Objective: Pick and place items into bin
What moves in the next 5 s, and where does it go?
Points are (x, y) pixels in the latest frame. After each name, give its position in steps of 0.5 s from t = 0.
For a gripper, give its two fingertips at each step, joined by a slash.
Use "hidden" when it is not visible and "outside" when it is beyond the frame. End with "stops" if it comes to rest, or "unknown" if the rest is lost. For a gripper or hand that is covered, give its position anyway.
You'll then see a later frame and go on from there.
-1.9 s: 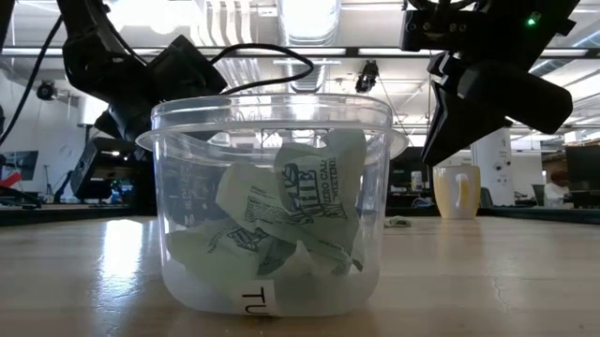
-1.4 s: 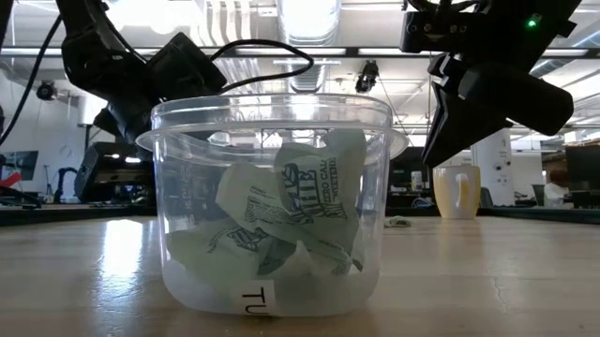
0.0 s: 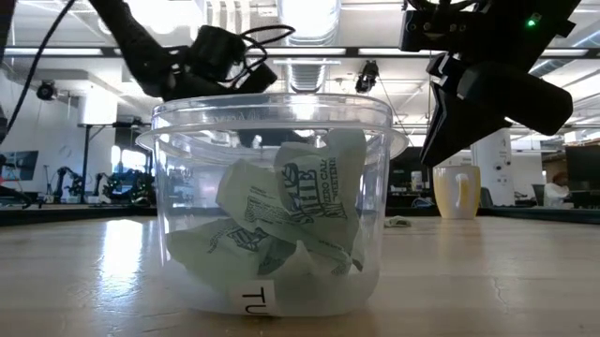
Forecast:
robot's left gripper: (300, 139)/(300, 139) (318, 158)/(318, 158) (312, 166)/(313, 167) (305, 163)/(307, 166) (264, 135)/(261, 135) (217, 90)/(209, 88) (184, 75)/(174, 70) (185, 81)/(175, 77) stops
robot's right gripper: (425, 163)/(424, 159) (426, 163)/(424, 159) (426, 163)/(424, 159) (423, 169)/(422, 165) (405, 213)/(404, 208) (394, 188)/(396, 180) (396, 205)/(399, 198) (391, 209)/(392, 201) (393, 230)/(394, 222) (395, 229)/(395, 226) (394, 215)/(394, 215)

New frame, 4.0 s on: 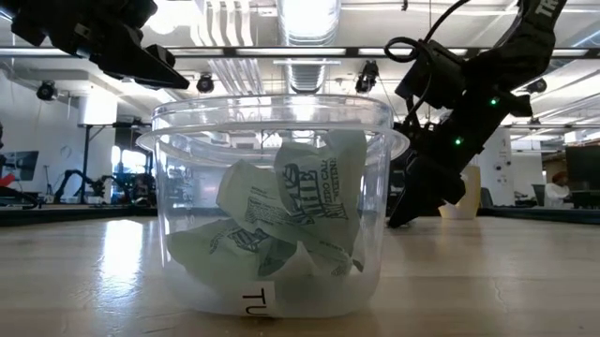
crumpled green sweetener packet: (397, 222) (401, 221) (402, 214) (380, 128) hidden hidden (242, 51) (254, 70) (275, 117) (296, 174) (296, 177)
robot's left gripper: (185, 82)/(175, 78) (185, 83)/(176, 79) (185, 83)/(176, 79) (185, 83)/(176, 79) (185, 85)/(175, 81) (186, 84)/(177, 80) (187, 87)/(178, 83) (191, 97)/(181, 94) stops
robot's right gripper: (393, 230)/(394, 222) (395, 229)/(395, 226) (394, 215)/(394, 215) (377, 150)/(377, 150) outside outside (258, 1)/(256, 3) (256, 70)/(253, 71) (270, 90)/(256, 96) (289, 46)/(258, 64) (318, 84)/(306, 84)

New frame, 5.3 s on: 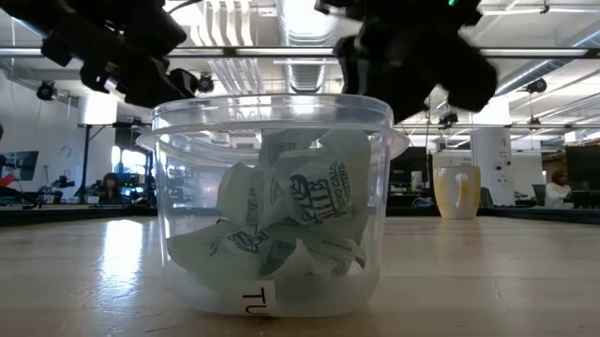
crumpled green sweetener packet: hidden hidden hidden hidden hidden hidden hidden hidden (334, 15) (335, 7) (288, 22)
robot's left gripper: (207, 113)/(198, 112) (214, 123)/(205, 122) (211, 124)/(202, 124) stops
robot's right gripper: (335, 149)/(331, 143) (327, 204)/(325, 196) (323, 217)/(321, 210) (321, 217)/(320, 212) (322, 220)/(322, 217) (329, 225)/(329, 225) (328, 211)/(328, 211) (334, 141)/(334, 141) (349, 53)/(349, 53) (353, 4)/(353, 4) (309, 37)/(309, 37)

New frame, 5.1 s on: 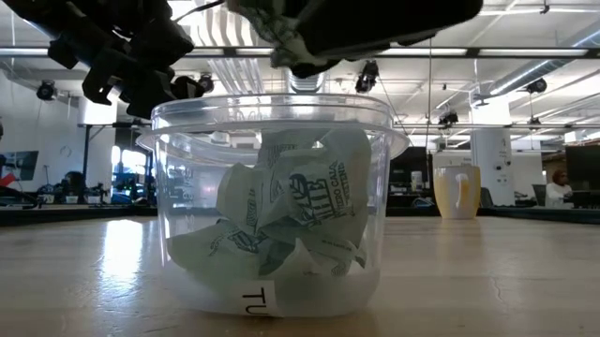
crumpled green sweetener packet: (276, 26) (258, 26) (217, 152) stops
robot's left gripper: (209, 127)/(200, 126) (209, 126)/(199, 126) (208, 127)/(198, 126) (210, 126)/(200, 126) (217, 137)/(200, 135) (264, 181)/(257, 185) (288, 192)/(286, 193) (300, 202)/(300, 203) (299, 211)/(299, 212) (292, 218)/(292, 219) (293, 217)/(293, 218)
robot's right gripper: (302, 41)/(302, 41) (288, 46)/(288, 46) (309, 25)/(276, 45) (344, 104)/(334, 104) (379, 146)/(374, 144) stops

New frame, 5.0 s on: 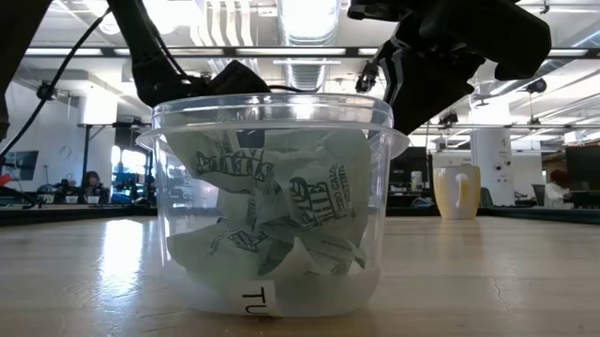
robot's left gripper: (293, 217)/(293, 218) (294, 217)/(294, 217) (291, 210)/(291, 210) (286, 175)/(286, 175) (289, 154)/(289, 154) (302, 160)/(302, 160) (307, 178)/(307, 178) (304, 179)/(305, 179) (298, 166)/(299, 164) (261, 170)/(251, 167) (209, 148)/(184, 147)

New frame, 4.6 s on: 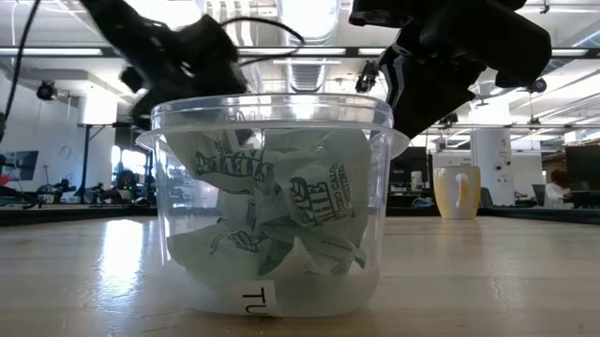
robot's left gripper: (245, 170)/(232, 168) (204, 140)/(175, 139) (224, 185)/(194, 188) (264, 224)/(239, 229) (256, 235)/(241, 239) (245, 236)/(245, 236) (235, 189)/(235, 189) (268, 150)/(268, 150) (287, 145)/(287, 145) (313, 153)/(313, 153) (313, 172)/(313, 172)
robot's right gripper: (380, 152)/(378, 150) (378, 161)/(376, 159) (380, 166)/(378, 164) (381, 167)/(379, 165) (381, 167)/(379, 165) (381, 167)/(379, 165) (382, 168)/(380, 165) stops

